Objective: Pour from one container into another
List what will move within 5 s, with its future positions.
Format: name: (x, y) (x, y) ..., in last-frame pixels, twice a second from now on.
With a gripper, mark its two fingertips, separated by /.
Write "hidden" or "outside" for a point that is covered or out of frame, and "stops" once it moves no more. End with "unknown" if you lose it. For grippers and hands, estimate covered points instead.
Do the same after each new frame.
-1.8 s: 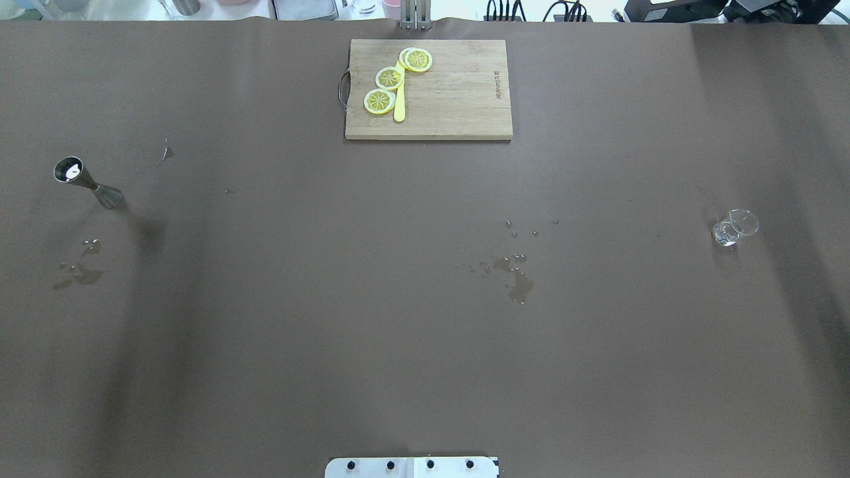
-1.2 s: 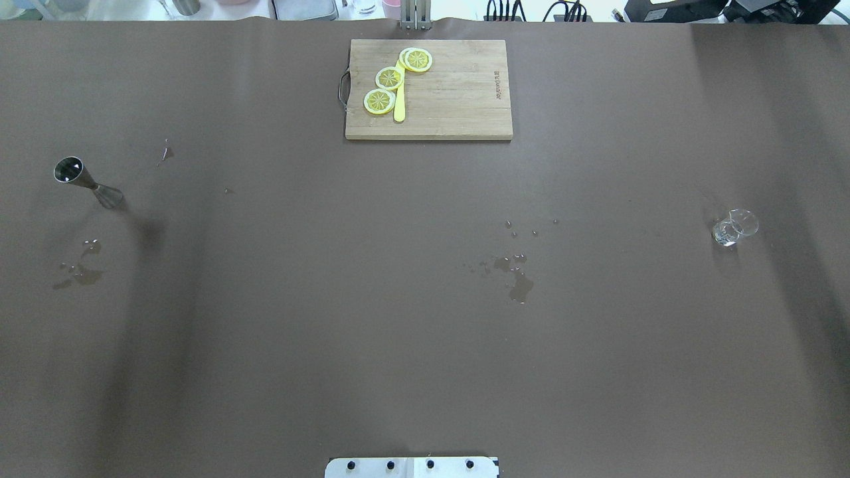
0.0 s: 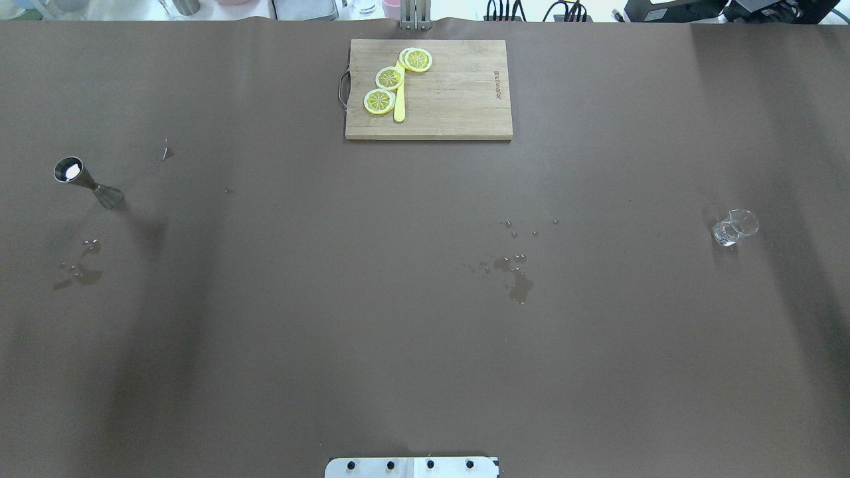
robot's left gripper: outside outside outside outside outside outside outside/(20, 117) outside/(47, 118) (11, 147)/(71, 141) (40, 178)/(94, 170) (61, 188)/(112, 180)
robot's right gripper: outside outside outside outside outside outside (796, 196)/(843, 183) (762, 193)/(808, 177) (783, 220)/(823, 197) (791, 234)/(825, 206) (778, 245)/(805, 213)

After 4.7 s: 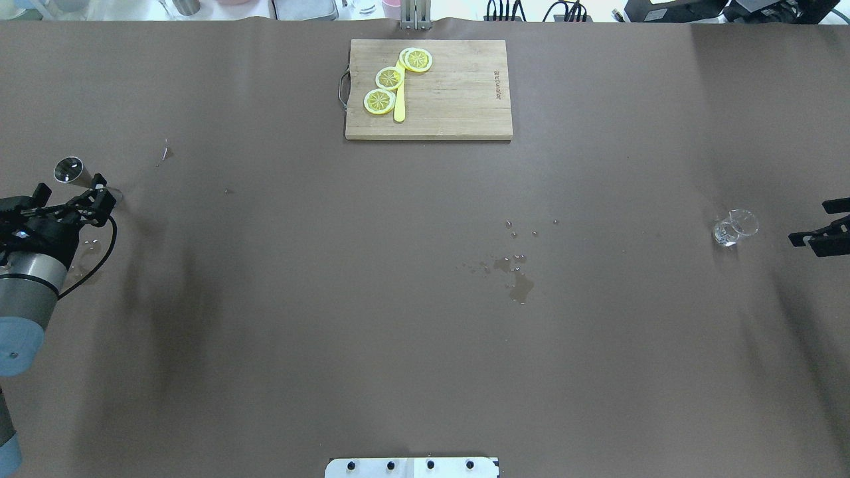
robot's left gripper: (49, 185)/(102, 177) (66, 189)/(116, 181) (69, 189)/(119, 182) (66, 186)/(115, 178) (66, 180)/(112, 172) (74, 176)/(107, 170) (79, 174)/(102, 170) (82, 175)/(103, 171) (86, 174)/(101, 172) (89, 173)/(100, 171) (94, 168)/(105, 165)
robot's right gripper: (788, 238)/(819, 208) (764, 243)/(791, 211) (734, 243)/(761, 213) (732, 239)/(761, 211) (721, 243)/(751, 216) (718, 246)/(747, 219) (713, 242)/(743, 216) (711, 245)/(741, 219) (709, 246)/(734, 225) (711, 242)/(727, 228) (704, 239)/(719, 223)

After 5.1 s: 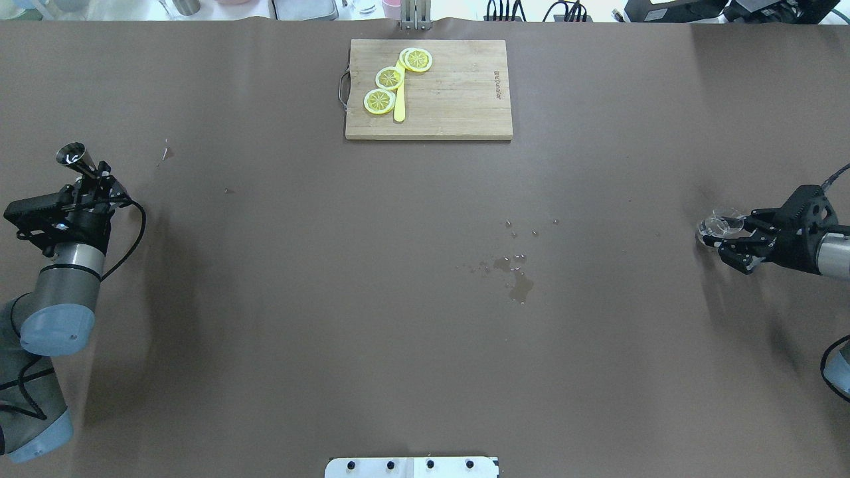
steel jigger: (92, 174) (108, 173) (124, 173) (147, 175) (181, 180) (244, 192) (307, 203) (355, 194) (396, 174) (436, 163) (461, 164)
small clear glass cup: (720, 226) (708, 203) (696, 181) (682, 164) (669, 154) (667, 150) (665, 147) (664, 140) (642, 137) (601, 142) (576, 147)
robot's left gripper: (95, 166)/(107, 164) (107, 155)/(117, 153) (138, 167)/(149, 166) (162, 169)/(174, 170) (205, 178)/(217, 181) (269, 198)/(278, 205) (317, 207)/(326, 215) (366, 194)/(373, 204) (406, 173)/(412, 183) (437, 170)/(441, 181) (462, 169)/(465, 180)
robot's right gripper: (701, 237)/(716, 221) (685, 204)/(698, 188) (672, 189)/(684, 173) (663, 174)/(673, 154) (646, 177)/(654, 159) (650, 174)/(658, 157) (648, 172)/(656, 155) (653, 163)/(662, 145) (622, 162)/(629, 143) (588, 170)/(594, 149) (569, 172)/(573, 150)

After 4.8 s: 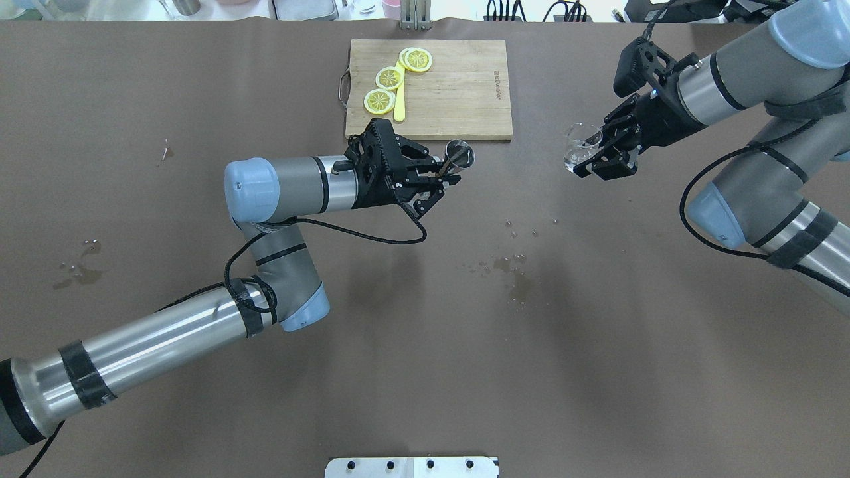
steel jigger: (454, 162) (472, 168) (488, 173) (493, 179) (497, 186) (500, 192) (503, 198) (505, 203) stops
small clear glass cup: (583, 146) (564, 149) (547, 153) (543, 175) (540, 193) (538, 188) (536, 182) (535, 181) (535, 186) (535, 193) (534, 198)
robot's left gripper: (454, 169)/(458, 180) (469, 171)/(472, 182) (489, 182)/(492, 193) (496, 190)/(500, 201) (497, 190)/(501, 202) (500, 195)/(504, 206) (506, 205)/(509, 216) (508, 209)/(511, 221) stops
robot's right gripper: (574, 172)/(580, 151) (558, 174)/(562, 150) (545, 180)/(548, 155) (545, 202)/(546, 175) (553, 224)/(551, 196) (557, 217)/(555, 189) (549, 206)/(548, 178) (548, 207)/(547, 179) (552, 214)/(550, 185) (555, 220)/(551, 191) (557, 224)/(552, 195)

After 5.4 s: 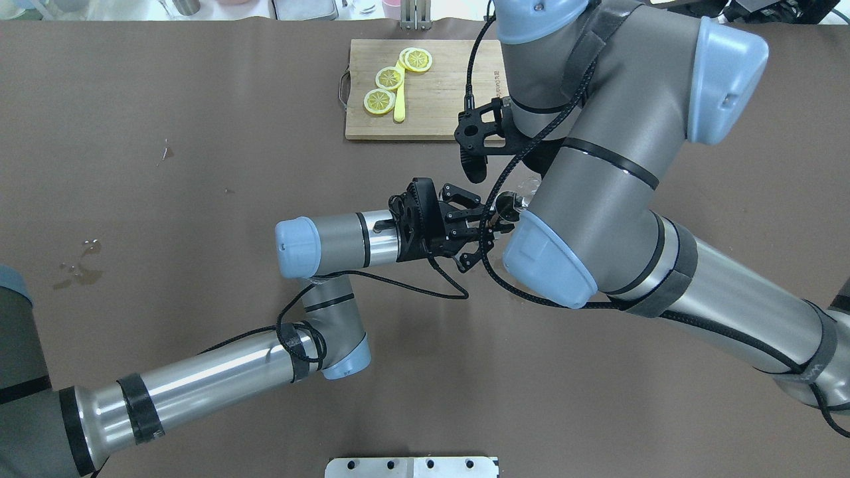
steel jigger: (503, 210) (503, 213) (503, 215) (503, 216) hidden hidden hidden (501, 216) (494, 215) (488, 214) (434, 209)
small clear glass cup: (531, 198) hidden hidden hidden hidden hidden hidden (566, 186) (632, 168) (698, 150) (730, 160)
robot's left gripper: (510, 216)/(513, 228) (511, 219)/(515, 231) (512, 222)/(515, 234) (513, 224)/(516, 236) (513, 224)/(516, 236) (513, 222)/(517, 234) (513, 222)/(517, 234) (514, 222)/(517, 234) (514, 220)/(517, 232) (497, 218)/(500, 230) (456, 200)/(459, 213)
robot's right gripper: (558, 224)/(552, 195) (562, 223)/(556, 195) (567, 223)/(560, 195) (569, 224)/(561, 196) (567, 223)/(559, 195) (564, 218)/(556, 191) (571, 222)/(562, 193) (570, 211)/(564, 182) (618, 178)/(614, 151) (699, 172)/(697, 146) (738, 192)/(738, 166)

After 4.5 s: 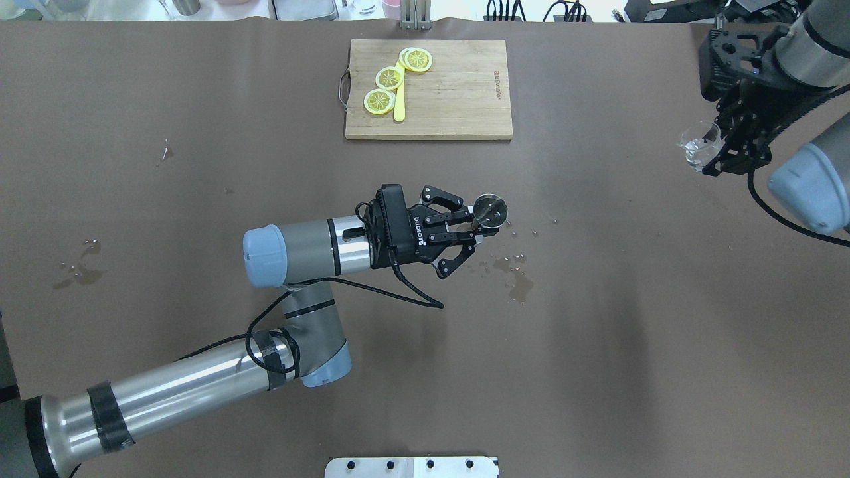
steel jigger: (487, 214) (431, 208) (372, 204) (293, 214) (231, 212) (193, 194) (176, 184) (164, 176) (158, 171) stops
small clear glass cup: (701, 149) (732, 161) (760, 173) (764, 173) (760, 173) (745, 176) (727, 192) (723, 197) stops
robot's left gripper: (495, 217)/(498, 229) (453, 200)/(457, 213) (389, 201)/(393, 215) (304, 207)/(309, 220) (241, 208)/(248, 221) (218, 185)/(227, 196) (194, 171)/(205, 179) (176, 163)/(188, 168) (167, 162)/(180, 166) (161, 167)/(173, 169) (157, 164)/(169, 165)
robot's right gripper: (703, 173)/(701, 147) (739, 193)/(739, 167) (749, 196)/(753, 172) (751, 194)/(758, 171) (748, 186)/(757, 163) (726, 191)/(735, 171) (708, 206)/(717, 187) (706, 210)/(714, 190) (706, 213)/(715, 194) (705, 214)/(714, 195) (707, 223)/(723, 188)

